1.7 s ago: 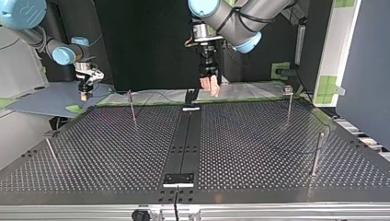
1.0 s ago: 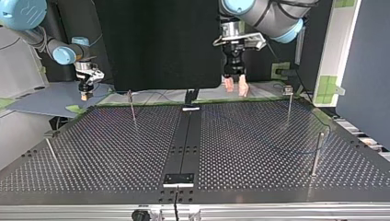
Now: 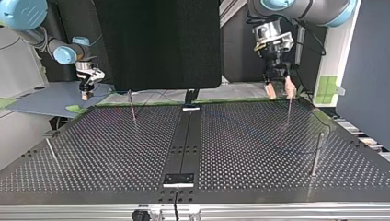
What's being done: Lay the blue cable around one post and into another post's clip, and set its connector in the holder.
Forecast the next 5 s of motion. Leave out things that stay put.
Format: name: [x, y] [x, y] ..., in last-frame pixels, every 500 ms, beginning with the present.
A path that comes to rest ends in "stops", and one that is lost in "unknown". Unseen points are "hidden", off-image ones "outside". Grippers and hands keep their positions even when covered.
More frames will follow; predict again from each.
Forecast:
robot's left gripper: [279, 89] [302, 96] [320, 101] [332, 109] [345, 116] [333, 117] [327, 124] [324, 136] [329, 147] [332, 157] [329, 151]

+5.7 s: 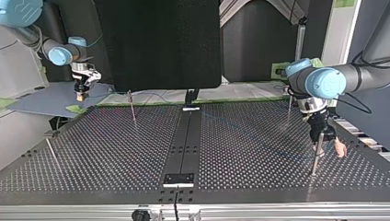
blue cable with connector: [225, 121] [223, 121] [221, 120] [220, 120] [217, 120] [212, 120] [209, 116] stops
robot's right gripper: [82, 96] [81, 97] [89, 104] [83, 109] [78, 112] [56, 120] [42, 122] [51, 118] [44, 125] stops

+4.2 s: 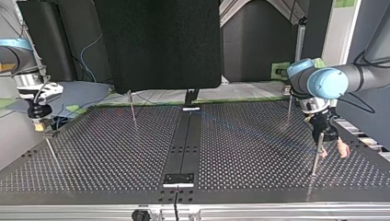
robot's right gripper: [44, 124] [48, 126] [47, 126] [48, 128] [46, 130] [51, 131] stops

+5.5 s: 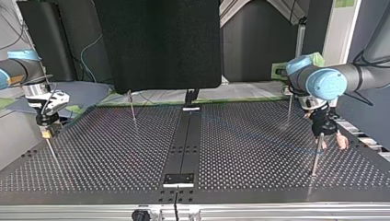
robot's left gripper: [329, 140] [320, 130] [323, 129] [320, 118] [336, 116] [343, 126] [335, 143] [330, 142] [331, 139] [329, 139] [323, 135]

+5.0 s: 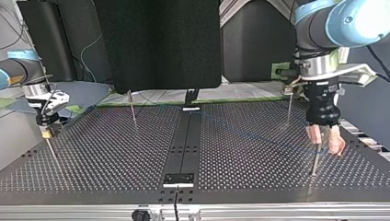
robot's left gripper: [323, 135] [314, 128] [307, 121] [310, 120] [316, 122] [324, 122] [326, 123] [326, 123] [327, 123] [322, 121] [283, 109]

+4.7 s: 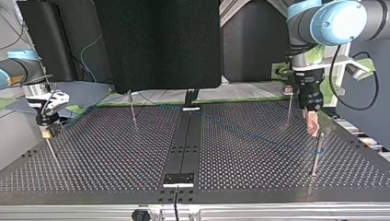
robot's left gripper: [309, 117] [272, 102] [251, 83] [234, 62] [221, 47] [214, 54] [219, 59] [218, 63] stops

